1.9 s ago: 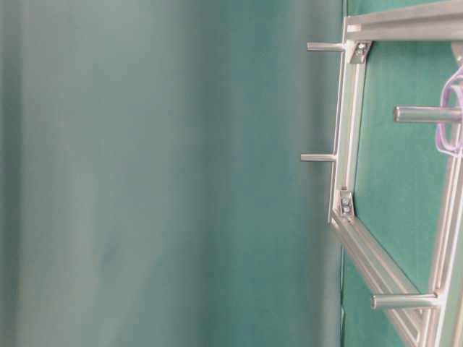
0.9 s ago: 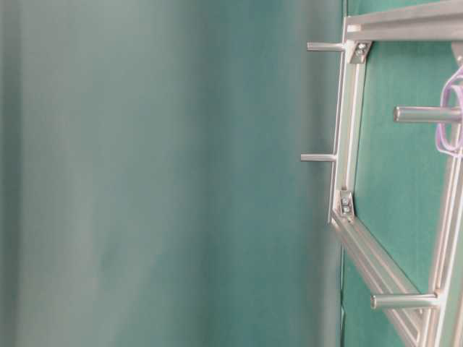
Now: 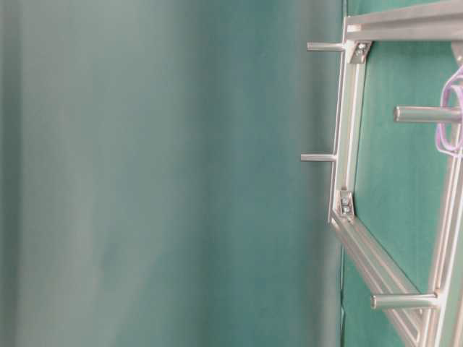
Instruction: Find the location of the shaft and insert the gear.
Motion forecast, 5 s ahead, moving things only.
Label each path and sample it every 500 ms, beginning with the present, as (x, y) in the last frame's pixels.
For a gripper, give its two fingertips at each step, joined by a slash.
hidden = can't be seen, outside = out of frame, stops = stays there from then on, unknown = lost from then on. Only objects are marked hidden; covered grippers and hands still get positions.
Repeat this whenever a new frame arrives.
large blue plastic gear: hidden hidden hidden (360, 50) (361, 97) (374, 112) (393, 123) (417, 92) (418, 75) (397, 97) (376, 127)
black robot gripper: outside outside outside (356, 38)/(341, 46) (358, 102)/(344, 98) (372, 118)/(356, 113) (391, 129)/(374, 124) (426, 87)/(403, 88) (430, 65)/(405, 69) (403, 93)/(383, 93) (375, 129)/(360, 124)

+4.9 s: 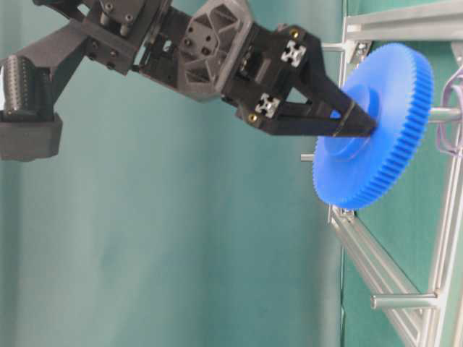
large blue plastic gear: (373, 127) (386, 130) (397, 130) (406, 128) (398, 106) (417, 109) (426, 109) (442, 111) (446, 111) (439, 109) (443, 108)
black robot gripper: (373, 127)/(358, 123) (384, 137)/(369, 130) (394, 138)/(378, 132) (404, 134)/(387, 129) (396, 111)/(380, 106) (416, 113)/(398, 109) (427, 114)/(408, 109) (447, 115)/(427, 111) (452, 115)/(432, 111) (443, 113)/(424, 109) (439, 109)/(420, 105)

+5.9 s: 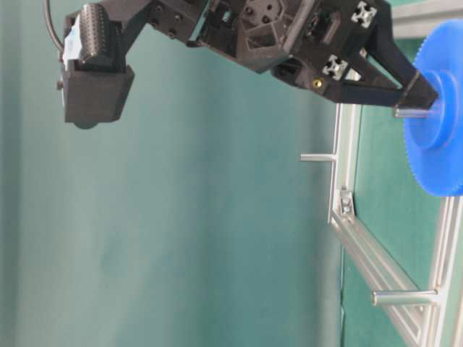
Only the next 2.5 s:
black robot gripper: (435, 100)/(415, 97) (394, 105)/(378, 102) (353, 111)/(340, 107) (322, 70)/(305, 72) (315, 26)/(294, 35) (318, 3)/(300, 14)

